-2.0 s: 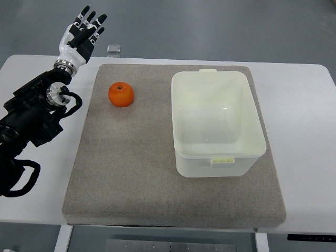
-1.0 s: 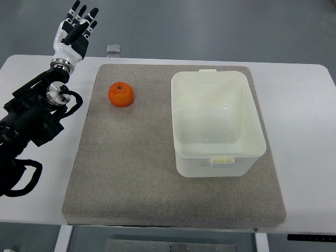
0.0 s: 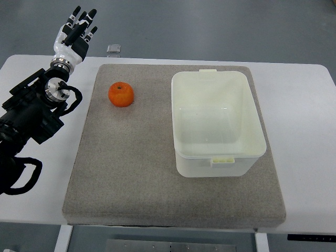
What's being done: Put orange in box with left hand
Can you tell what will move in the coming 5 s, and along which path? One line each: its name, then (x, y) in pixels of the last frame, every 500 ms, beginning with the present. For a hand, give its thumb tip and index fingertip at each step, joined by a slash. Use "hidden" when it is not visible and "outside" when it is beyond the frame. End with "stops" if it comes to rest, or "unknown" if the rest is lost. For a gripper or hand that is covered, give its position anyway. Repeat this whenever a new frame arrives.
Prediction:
left robot hand: (96, 10)/(79, 6) (113, 30)/(105, 10) (117, 48)/(130, 11) (114, 72)/(134, 41) (111, 97)/(137, 71) (109, 107)/(138, 85) (108, 108)/(136, 86) (108, 108)/(135, 86) (108, 109)/(134, 88) (111, 108)/(134, 89) (114, 105)/(133, 89)

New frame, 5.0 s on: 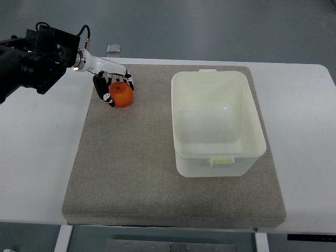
orange: (120, 94) (127, 71) (142, 56) (167, 57) (188, 67) (206, 84) (225, 101) (222, 116) (219, 118) (216, 138) (220, 146)
white plastic box: (217, 123) (217, 123) (217, 123) (220, 126) (222, 127) stops
left robot hand: (113, 106)/(133, 90) (121, 84)/(141, 66) (134, 70)/(157, 51) (158, 72)/(183, 51) (177, 83)/(206, 62) (193, 99)/(227, 80) (209, 116)/(247, 98) (206, 130)/(243, 113) (204, 132)/(239, 115) (199, 129)/(247, 104) (166, 96)/(204, 70)

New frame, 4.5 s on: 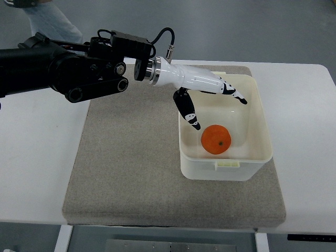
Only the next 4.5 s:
orange: (216, 139) (220, 146) (224, 153) (228, 160) stops
left robot hand: (199, 129)/(247, 103) (165, 95)/(203, 69) (131, 60)/(158, 34) (97, 26)/(114, 0) (97, 15)/(99, 0) (98, 5)/(85, 0) (93, 1)/(74, 0) (78, 0)/(64, 0) (90, 0)/(72, 0) (94, 0)/(76, 0)

